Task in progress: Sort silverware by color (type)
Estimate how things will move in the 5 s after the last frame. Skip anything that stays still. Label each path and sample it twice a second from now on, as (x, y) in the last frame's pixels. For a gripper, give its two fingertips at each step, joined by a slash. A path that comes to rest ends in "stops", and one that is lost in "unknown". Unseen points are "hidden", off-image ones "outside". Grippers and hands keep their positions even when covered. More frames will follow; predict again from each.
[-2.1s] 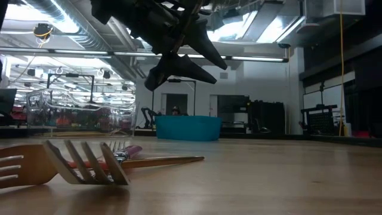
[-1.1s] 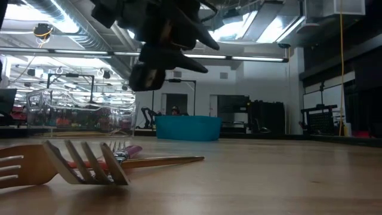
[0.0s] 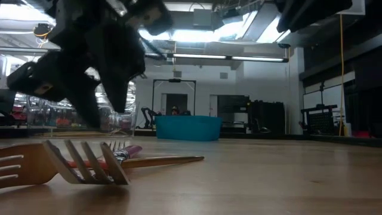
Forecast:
orange-handled fork: (97, 161) (96, 162) (95, 163) (94, 163) (95, 163) (96, 163) (97, 163) (97, 163) (97, 163) (70, 161) (55, 159)
pink-handled fork: (98, 163) (98, 162) (98, 161) (96, 160) (87, 162) (85, 162) (85, 162) (85, 162) (84, 162) (72, 164) (66, 165)
robot's left gripper: (97, 126)/(117, 114) (93, 147)/(114, 137) (90, 162)/(112, 153) (66, 165)/(88, 158) (62, 163)/(87, 156) (70, 154)/(96, 145) (74, 155)/(101, 147) (79, 162)/(106, 154) (79, 163)/(105, 156) (91, 162)/(99, 159) (100, 160)/(102, 160)
robot's right gripper: (290, 30)/(280, 31) (285, 28)/(275, 29) (284, 27)/(274, 28) stops

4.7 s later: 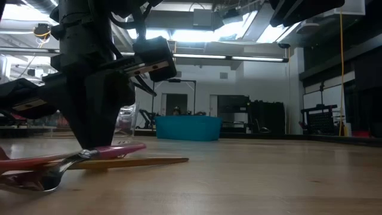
orange-handled fork: (53, 159) (57, 159) (107, 139) (181, 109) (207, 85) (221, 64) (230, 47) (232, 43) (232, 44) (232, 48) (230, 53)
pink-handled fork: (64, 165) (67, 164) (64, 157) stops
robot's left gripper: (97, 161)/(100, 160) (102, 160)/(104, 160) (137, 134)/(138, 134) (188, 98)/(189, 98) (220, 56)/(221, 56) (222, 45)/(222, 44) (225, 34)/(225, 34) (226, 30)/(227, 29) (226, 31)/(227, 30) (225, 34)/(228, 30) (215, 44)/(219, 40)
robot's right gripper: (282, 25)/(273, 25) (282, 25)/(273, 25) (280, 24)/(271, 25) (247, 7)/(243, 9) (225, 25)/(226, 28) (231, 37)/(233, 39) (229, 42)/(231, 44) (225, 48)/(226, 49) (226, 49)/(226, 49) (225, 48)/(225, 48) (224, 56)/(224, 56)

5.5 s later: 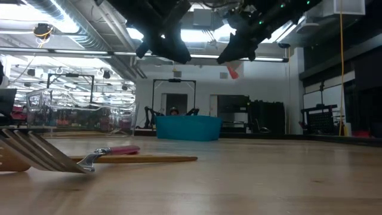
orange-handled fork: (225, 60) (209, 67) (192, 97) (192, 108) (194, 112) (196, 114) (196, 116) hidden hidden hidden hidden
robot's left gripper: (186, 61)/(189, 59) (185, 64)/(189, 61) (183, 65)/(187, 63) (183, 66)/(187, 64) (183, 66)/(187, 64) (183, 66)/(187, 64) (183, 66)/(187, 64) (183, 66)/(187, 64) (185, 66)/(188, 63) (179, 65)/(182, 60) (147, 64)/(153, 56)
robot's right gripper: (218, 61)/(218, 61) (205, 67)/(205, 67) (190, 99)/(190, 99) (190, 115)/(190, 115) (192, 118)/(192, 118) (195, 120)/(195, 120) (195, 119)/(195, 119) (195, 120)/(194, 119) (195, 119)/(194, 119) (195, 120)/(194, 119) (195, 102)/(195, 102)

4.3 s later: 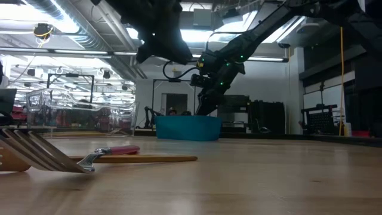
pink-handled fork: (66, 155) (66, 155) (66, 155) (66, 155) (66, 155) (66, 155) (66, 155) (66, 155) (68, 157) (72, 159) (77, 159)
robot's left gripper: (187, 63)/(190, 59) (158, 68)/(162, 62) (134, 70)/(141, 62) (101, 115)/(110, 107) (88, 144)/(100, 137) (93, 144)/(105, 137) (98, 144)/(110, 137) (104, 145)/(115, 138) (100, 148)/(113, 141) (93, 166)/(106, 160) (102, 165)/(109, 162)
robot's right gripper: (195, 120)/(194, 119) (196, 116)/(195, 116) (197, 80)/(196, 80) (219, 64)/(217, 64) stops

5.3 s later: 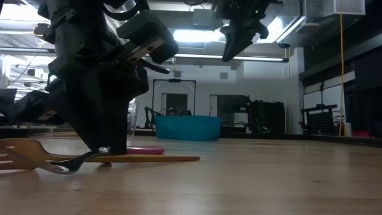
pink-handled fork: (82, 158) (124, 148) (191, 125) (205, 99) (218, 73) (232, 47) stops
robot's left gripper: (108, 164)/(115, 161) (144, 149)/(150, 146) (198, 125)/(202, 121) (233, 77)/(236, 74) (234, 59)/(236, 57) (232, 46)/(234, 43) stops
robot's right gripper: (225, 61)/(224, 61) (236, 34)/(235, 33) (246, 19)/(245, 19) (270, 11)/(270, 12) (260, 42)/(260, 44) (244, 48)/(244, 51) (240, 45)/(239, 48) (230, 48)/(230, 51) (226, 50)/(226, 53) stops

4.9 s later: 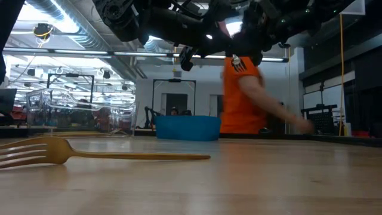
pink-handled fork: (231, 46) (232, 47) (232, 48) (244, 39) (271, 32) (286, 29) hidden hidden hidden hidden hidden
robot's left gripper: (231, 45)/(233, 43) (231, 45)/(233, 43) (230, 48)/(235, 40) (232, 44)/(239, 37) (232, 55)/(239, 49) (230, 62)/(237, 57) (230, 64)/(237, 59) stops
robot's right gripper: (226, 52)/(226, 53) (226, 53)/(226, 53) (226, 52)/(226, 52) (240, 49)/(240, 49) (258, 44)/(258, 44) (317, 30)/(317, 30) outside outside outside outside outside

